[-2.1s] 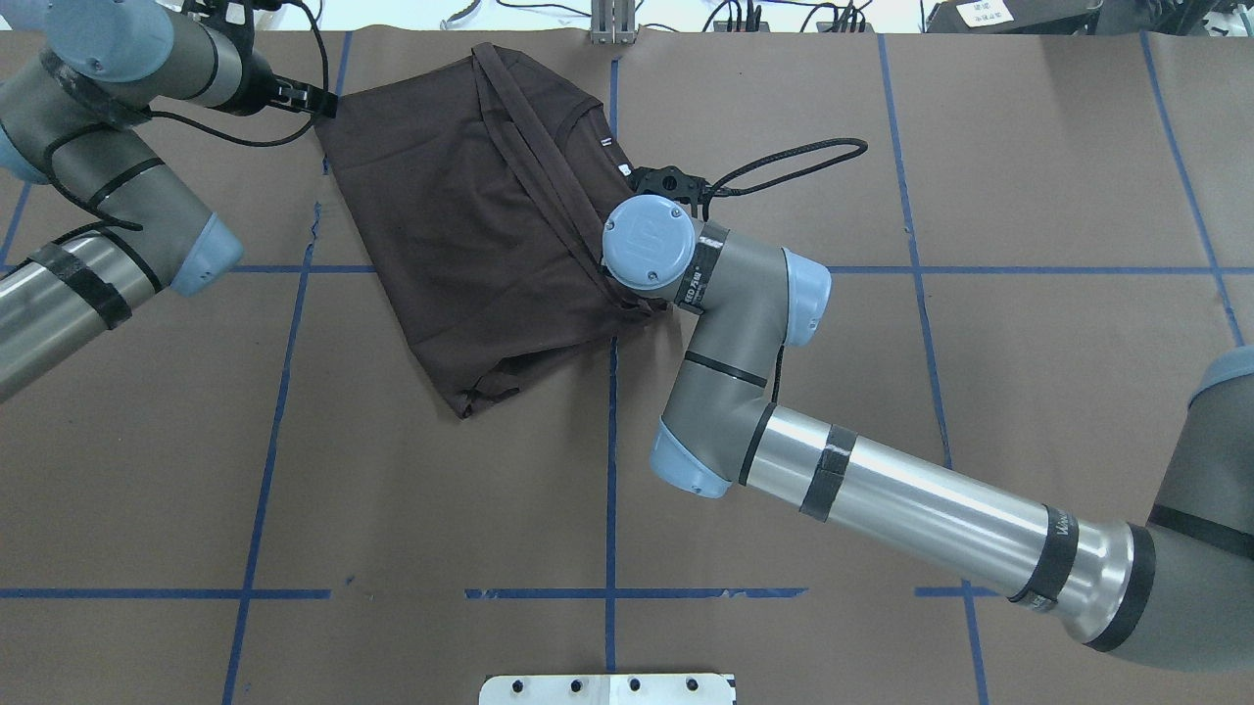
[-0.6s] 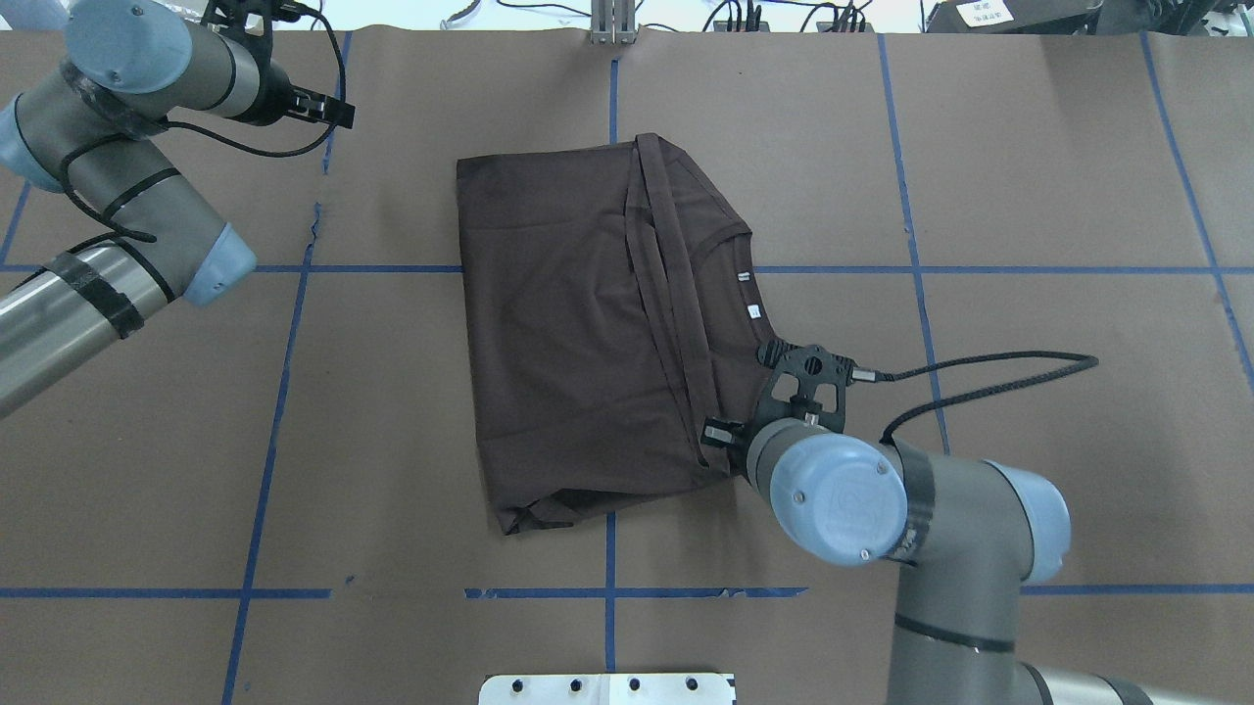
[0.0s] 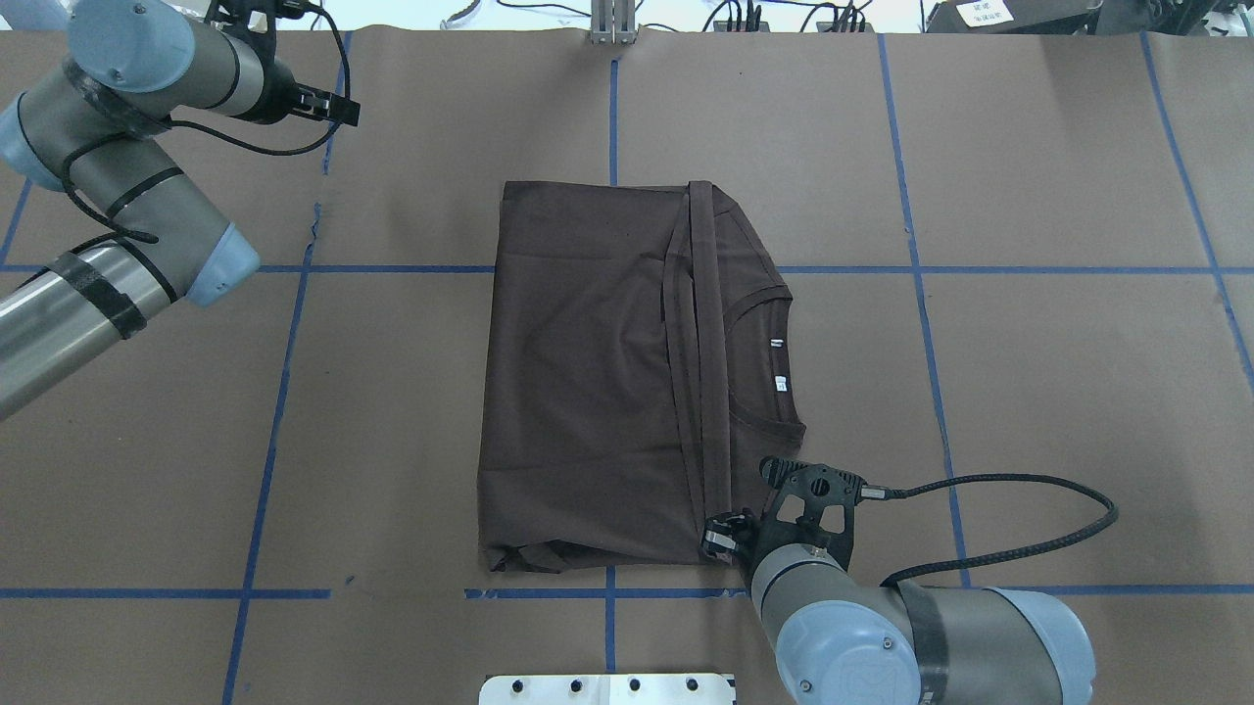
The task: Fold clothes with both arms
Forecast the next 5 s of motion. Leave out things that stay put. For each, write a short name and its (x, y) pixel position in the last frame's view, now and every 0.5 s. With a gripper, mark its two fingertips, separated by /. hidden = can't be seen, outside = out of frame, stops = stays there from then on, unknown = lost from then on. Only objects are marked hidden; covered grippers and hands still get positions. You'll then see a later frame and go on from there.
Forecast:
robot's right gripper: (748, 517)/(759, 519) (697, 537)/(763, 535) (687, 560)/(751, 547) (717, 551)/(719, 551) (719, 551)/(719, 550) (751, 549)/(751, 549) (764, 583)/(765, 583) (736, 559)/(782, 558) (694, 467)/(772, 460) (706, 475)/(745, 469) (722, 492)/(725, 491)

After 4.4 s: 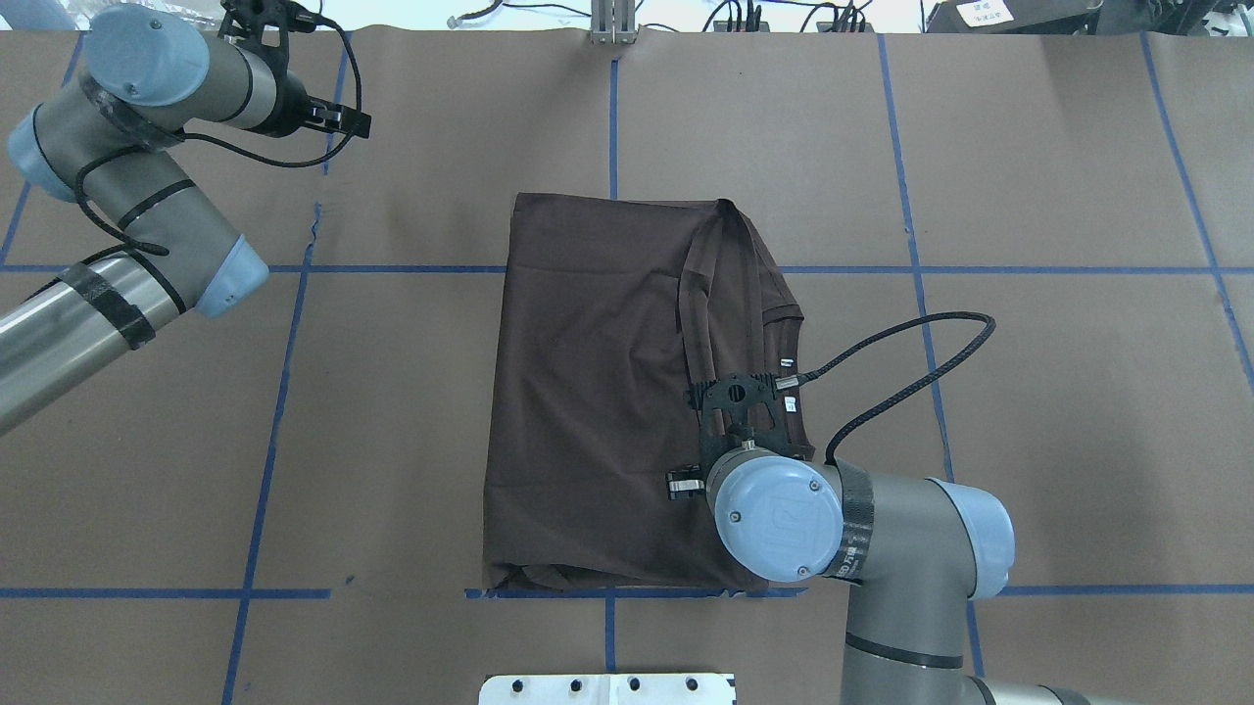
robot's left gripper: (300, 115)/(364, 130) (299, 115)/(364, 130) (302, 117)/(367, 132) (304, 119)/(368, 134) (313, 121)/(377, 135) (384, 220)/(448, 217) (452, 416)/(490, 396) (489, 518)/(521, 496) (491, 548)/(523, 526) (496, 564)/(529, 544) (502, 575)/(534, 555)
robot's right gripper: (703, 470)/(750, 464) (721, 492)/(726, 491) (735, 485)/(735, 485) (781, 494)/(781, 494) (751, 493)/(790, 490) (741, 465)/(817, 466) (741, 444)/(816, 455) stops

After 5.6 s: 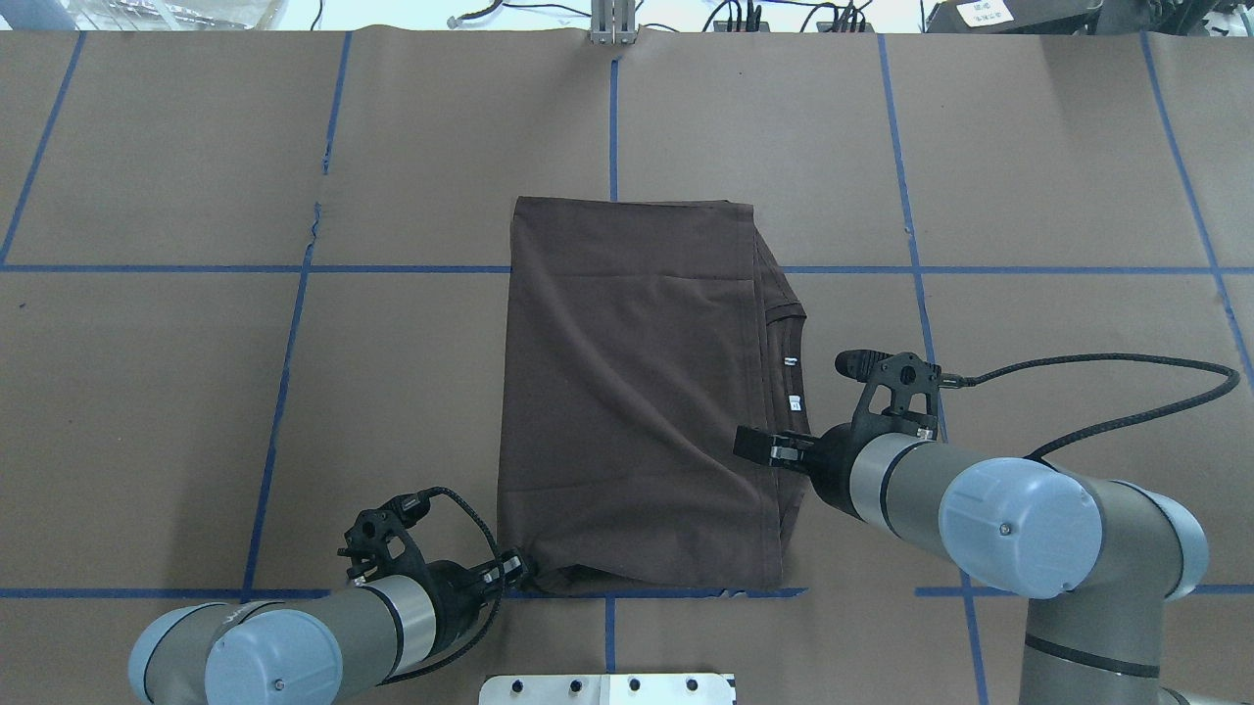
robot's left gripper: (512, 574)/(536, 560) (528, 567)/(530, 566) (539, 568)/(540, 567) (546, 569)/(547, 568) stops
robot's right gripper: (745, 436)/(819, 449) (750, 436)/(815, 455) (729, 474)/(778, 500) (731, 518)/(781, 541) (740, 514)/(789, 532) (755, 519)/(801, 537) (756, 524)/(801, 541) (757, 527)/(800, 543) (758, 529)/(799, 544) (770, 535)/(777, 538) (761, 530)/(763, 531)

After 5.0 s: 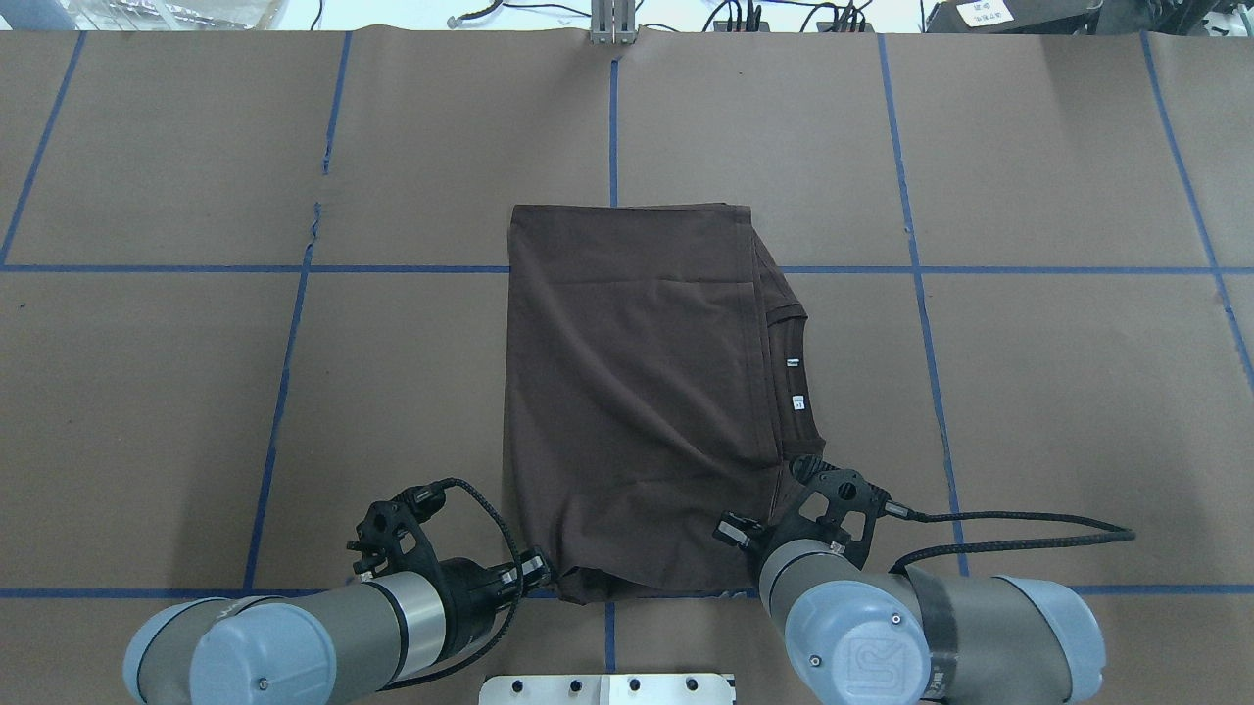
dark brown T-shirt: (651, 401) (632, 448) (617, 446) (621, 408) (619, 397) (619, 395) (619, 393) (619, 392) (619, 392) (618, 377) (617, 373)
robot's left gripper: (549, 570)/(550, 569) (515, 608)/(516, 607) (494, 521)/(496, 520) (491, 363)/(492, 362) (482, 307)/(484, 307) (479, 308)/(488, 305) (427, 291)/(495, 285) stops
robot's right gripper: (761, 530)/(763, 531) (772, 533)/(775, 534) (757, 480)/(759, 481) (725, 354)/(727, 355) (713, 315)/(715, 316) (717, 315)/(720, 316) (648, 304)/(701, 319) (601, 367)/(673, 368) (615, 363)/(684, 360) (664, 282)/(731, 277) (681, 199)/(749, 194)

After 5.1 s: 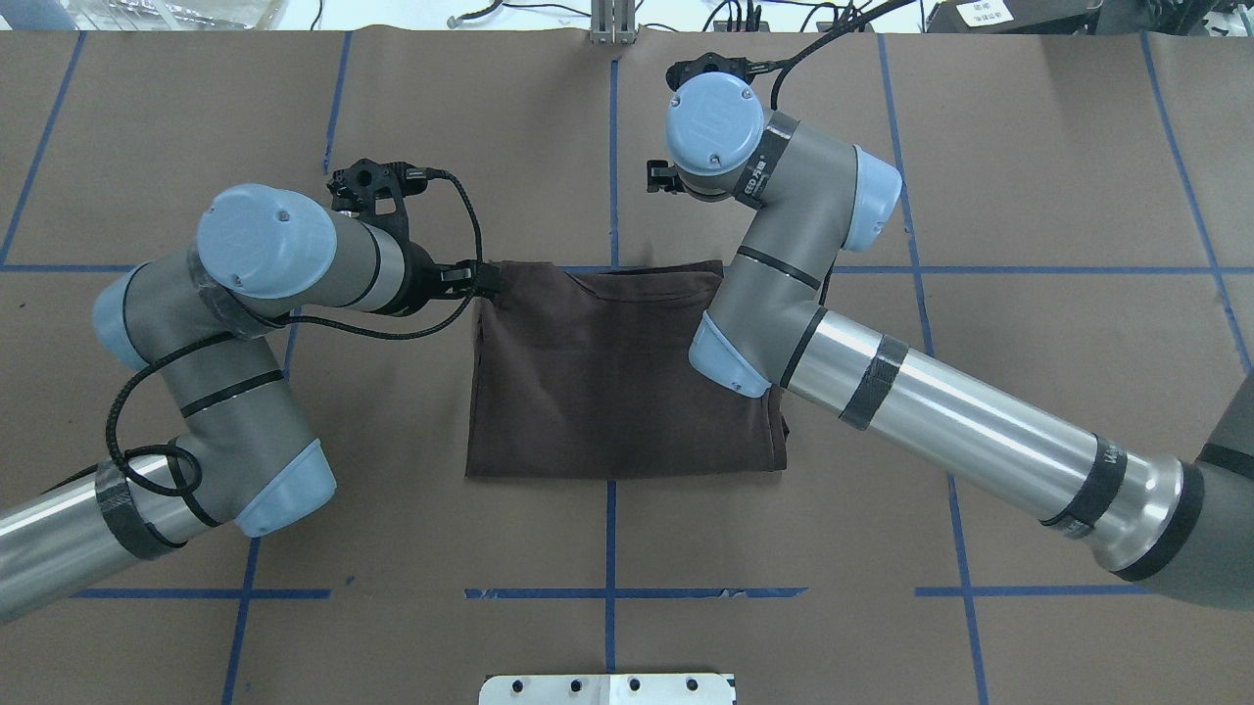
robot's left gripper: (421, 296)/(491, 289) (461, 300)/(529, 294) (450, 301)/(517, 295) (414, 271)/(481, 271) (374, 207)/(443, 215) (325, 192)/(401, 204) (41, 143)/(127, 181) outside outside outside outside
robot's right gripper: (678, 189)/(747, 185) (676, 182)/(747, 180) (683, 186)/(753, 184) (688, 189)/(759, 187) (691, 190)/(762, 188) (766, 180)/(839, 178) (1060, 191)/(1137, 170) outside outside outside outside

